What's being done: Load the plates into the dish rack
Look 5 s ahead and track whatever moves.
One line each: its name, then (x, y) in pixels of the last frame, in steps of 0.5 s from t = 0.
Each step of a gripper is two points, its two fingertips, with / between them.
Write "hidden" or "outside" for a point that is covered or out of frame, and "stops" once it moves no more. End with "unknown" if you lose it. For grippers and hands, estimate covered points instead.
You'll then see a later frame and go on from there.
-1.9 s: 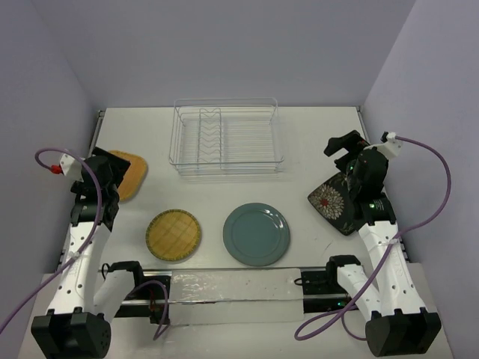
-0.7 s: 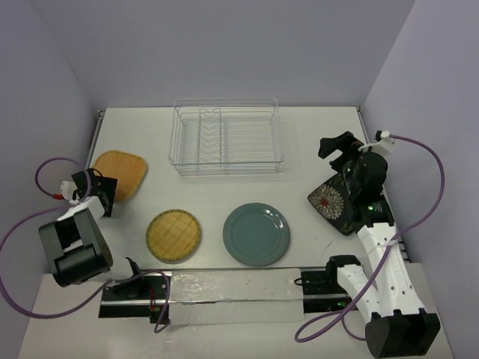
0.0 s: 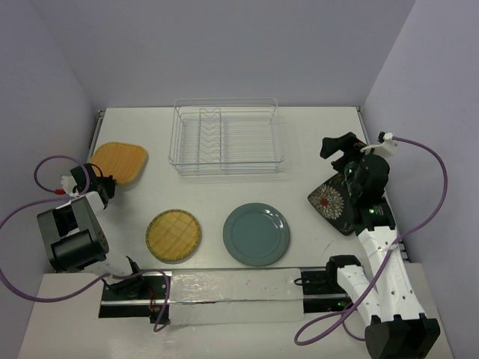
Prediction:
square orange woven plate: (118, 163) (121, 162) (158, 147) (196, 151) (215, 161) (219, 154) (216, 103) (211, 85) (209, 94) (208, 102) (208, 105)
robot's left gripper: (114, 182)/(114, 182) (111, 171)/(111, 171) (124, 156)/(124, 156) (168, 152)/(168, 152) (190, 155)/(190, 155) (173, 137)/(187, 138) (141, 138)/(161, 127) (135, 140)/(157, 130) (139, 141)/(161, 132) (141, 141)/(164, 132) (143, 142)/(166, 133)
robot's right gripper: (326, 138)/(346, 151) (318, 140)/(338, 150) (291, 145)/(307, 144) (247, 159)/(258, 145) (229, 166)/(233, 160) (235, 161)/(235, 160) (239, 102)/(241, 100) (224, 80)/(225, 78) (221, 89)/(221, 87) (219, 102)/(220, 100) (219, 101)/(219, 99)

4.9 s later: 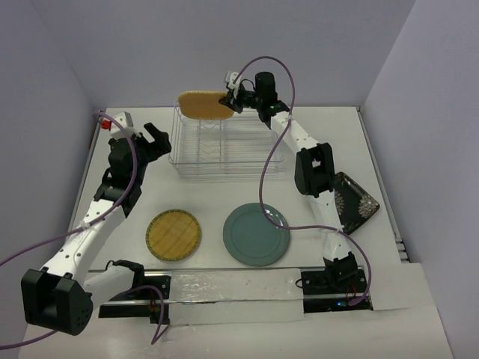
robot's left gripper: (143, 142)/(166, 133) (143, 143)/(166, 134) (144, 143)/(166, 133) (146, 143)/(168, 134) (146, 140)/(168, 131) (148, 138)/(171, 129) (154, 106)/(176, 101) (170, 69)/(189, 81) (180, 82)/(193, 99) (188, 103)/(197, 114) (190, 105)/(191, 107)
robot's right gripper: (219, 101)/(220, 100) (218, 101)/(220, 96) (219, 110)/(222, 104) (216, 108)/(221, 97) (209, 101)/(217, 80) (207, 95)/(219, 76) (209, 89)/(220, 75) (222, 107)/(233, 93) (233, 95)/(250, 75) (239, 101)/(258, 80) (239, 102)/(258, 81)

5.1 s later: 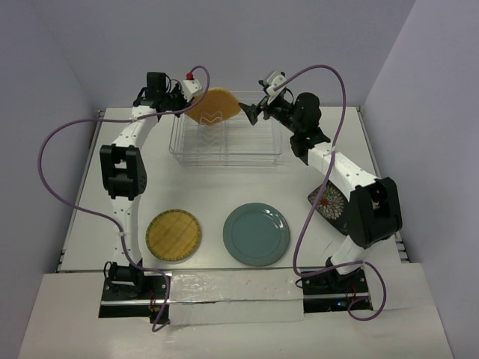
robot's left gripper: (190, 105)/(191, 107) (195, 103)/(196, 105) (193, 98)/(193, 100) (188, 103)/(189, 106) (186, 89)/(194, 108) (194, 93)/(196, 97) (192, 92)/(197, 99) (182, 78)/(193, 92) (165, 80)/(178, 88) (159, 82)/(177, 85) (155, 86)/(175, 87)
robot's right gripper: (239, 103)/(258, 82) (240, 106)/(259, 85) (241, 109)/(259, 88) (241, 110)/(260, 89) (242, 109)/(261, 89) (243, 116)/(261, 96) (243, 115)/(262, 95) (243, 115)/(262, 95) (234, 94)/(252, 80) (243, 84)/(248, 83) (240, 101)/(245, 99)

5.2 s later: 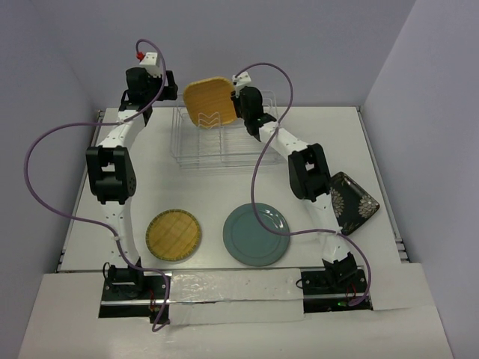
robot's left gripper: (156, 86)/(177, 87) (167, 90)/(186, 93) (180, 87)/(195, 95) (186, 92)/(190, 95) (188, 92)/(189, 92) (188, 89)/(188, 90) (184, 88)/(185, 89) (177, 84)/(188, 95) (158, 61)/(179, 77) (131, 96)/(155, 85) (133, 178)/(149, 160)
robot's right gripper: (237, 105)/(243, 103) (227, 117)/(234, 115) (233, 120)/(240, 118) (246, 113)/(253, 111) (260, 118)/(268, 117) (263, 116)/(271, 115) (263, 119)/(271, 118) (262, 119)/(271, 118) (258, 122)/(282, 118) (270, 147)/(295, 145) (251, 180)/(271, 176)

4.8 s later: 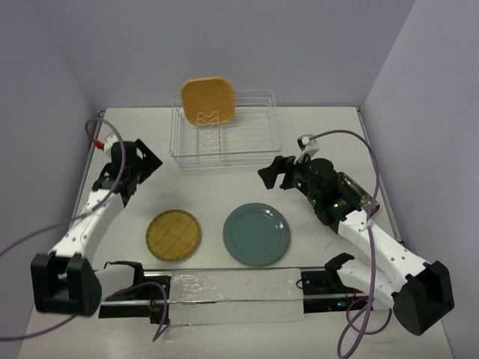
round yellow woven plate: (173, 235) (173, 235) (173, 235) (172, 235) (172, 237) (172, 237) (173, 236) (181, 229) (196, 218) (204, 208) (207, 203)
robot's left gripper: (138, 175)/(157, 159) (154, 192)/(169, 176) (202, 221)/(220, 218) (162, 247)/(177, 226) (147, 250)/(160, 227) (140, 249)/(155, 227) (144, 252)/(159, 232) (156, 242)/(171, 222) (169, 230)/(183, 212) (184, 221)/(188, 212) (190, 216)/(192, 213)
robot's right gripper: (259, 170)/(280, 166) (260, 196)/(281, 197) (274, 223)/(295, 229) (275, 222)/(295, 227) (275, 224)/(296, 228) (274, 221)/(294, 225) (275, 217)/(294, 223) (275, 218)/(293, 223) (275, 216)/(292, 221) (276, 214)/(293, 219) (277, 212)/(295, 218)

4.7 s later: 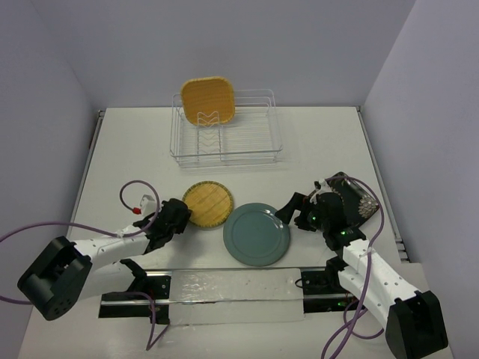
round yellow woven plate: (207, 204) (206, 203) (205, 201) (208, 187) (221, 170) (225, 140) (215, 132) (200, 106) (198, 87) (202, 98) (204, 105)
robot's left gripper: (187, 219)/(189, 213) (191, 218)/(192, 215) (189, 208)/(190, 207) (186, 193)/(187, 193) (204, 178)/(205, 178) (207, 126)/(208, 127) (217, 124)/(218, 125) (204, 97)/(204, 97) (200, 76)/(200, 77) (206, 89)/(206, 90) (209, 95)/(209, 95)
robot's right gripper: (276, 213)/(294, 218) (277, 212)/(295, 218) (277, 208)/(295, 211) (267, 205)/(283, 205) (260, 204)/(273, 199) (260, 204)/(273, 198) (259, 195)/(273, 188) (259, 190)/(276, 185) stops

